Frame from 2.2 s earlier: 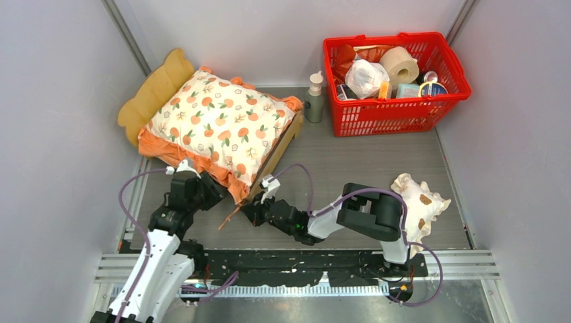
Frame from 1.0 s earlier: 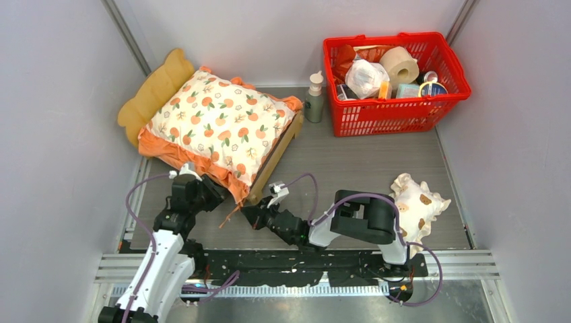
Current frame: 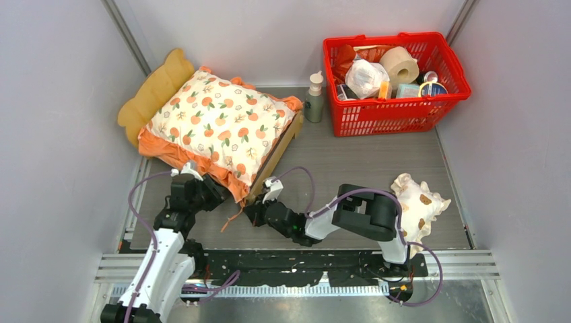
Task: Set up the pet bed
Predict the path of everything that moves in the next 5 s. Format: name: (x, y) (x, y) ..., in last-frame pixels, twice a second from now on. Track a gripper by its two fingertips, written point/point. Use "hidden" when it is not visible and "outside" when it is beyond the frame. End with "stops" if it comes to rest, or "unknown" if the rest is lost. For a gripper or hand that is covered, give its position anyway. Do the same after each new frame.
robot's left gripper: (226, 195)/(231, 191) (226, 195)/(232, 190) (226, 196)/(232, 191) (225, 197)/(232, 191) (224, 195)/(229, 190) (223, 193)/(228, 186) (227, 191)/(230, 186) (228, 189)/(232, 184) (229, 187)/(232, 182) (231, 184)/(232, 182) (231, 183)/(231, 183)
robot's right gripper: (245, 207)/(245, 207) (246, 205)/(247, 205) (247, 202)/(248, 202) (243, 192)/(243, 192) (242, 192)/(243, 192) (241, 195)/(241, 195) stops

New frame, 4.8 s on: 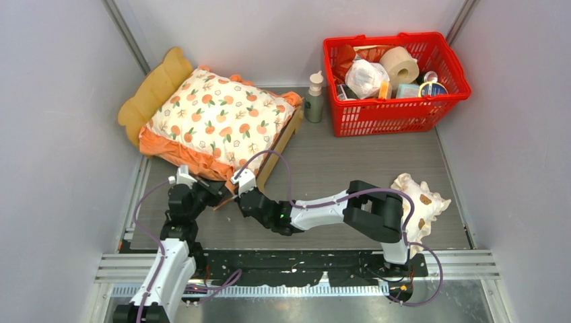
robot's right gripper: (239, 197)/(239, 196) (244, 202)/(249, 198) (236, 209)/(239, 200) (236, 213)/(235, 204) (229, 212)/(225, 206) (225, 207)/(223, 203) (235, 209)/(235, 208) (238, 215)/(238, 215) (247, 210)/(247, 210) (245, 208)/(245, 208) (244, 207)/(244, 207)

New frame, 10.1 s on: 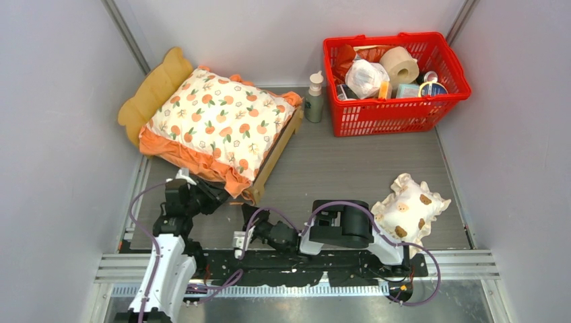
robot's right gripper: (242, 205)/(242, 205) (242, 204)/(243, 204) (242, 204)/(242, 204) (241, 204)/(241, 203) (247, 210)/(250, 198) (248, 204)/(253, 193) (248, 199)/(253, 189) (244, 203)/(249, 193) (248, 186)/(261, 176) (249, 191)/(259, 182) (246, 210)/(248, 197)

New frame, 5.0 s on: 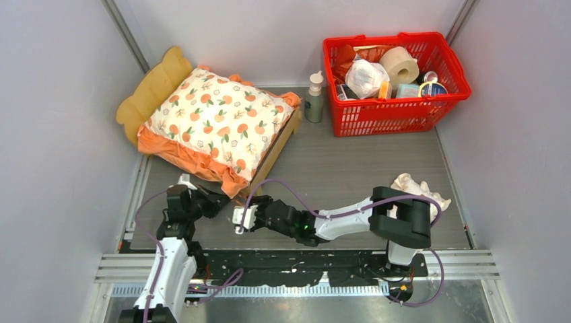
robot's left gripper: (230, 197)/(230, 197) (230, 197)/(230, 197) (230, 197)/(230, 197) (226, 195)/(226, 195) (225, 195)/(225, 195) (223, 194)/(223, 194) (223, 194)/(223, 194) (223, 194)/(223, 194) (222, 194)/(222, 194) (222, 194)/(222, 194) (226, 186)/(226, 186)
robot's right gripper: (245, 209)/(247, 197) (240, 206)/(240, 195) (246, 198)/(246, 198) (248, 206)/(248, 206) (243, 207)/(243, 199) (254, 213)/(263, 205) (245, 210)/(255, 205) (252, 206)/(252, 206) (249, 210)/(250, 210) (244, 197)/(244, 197) (249, 163)/(249, 163)

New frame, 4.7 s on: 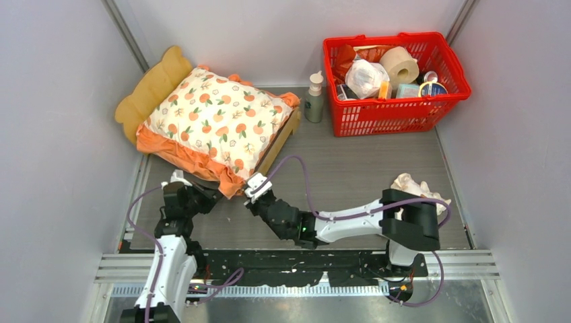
robot's right gripper: (245, 184)/(245, 184) (244, 156)/(244, 155) (238, 169)/(246, 163) (245, 171)/(251, 166) (240, 175)/(247, 170) (241, 172)/(246, 168) (243, 177)/(243, 176) (242, 194)/(243, 194) (247, 199)/(247, 199) stops

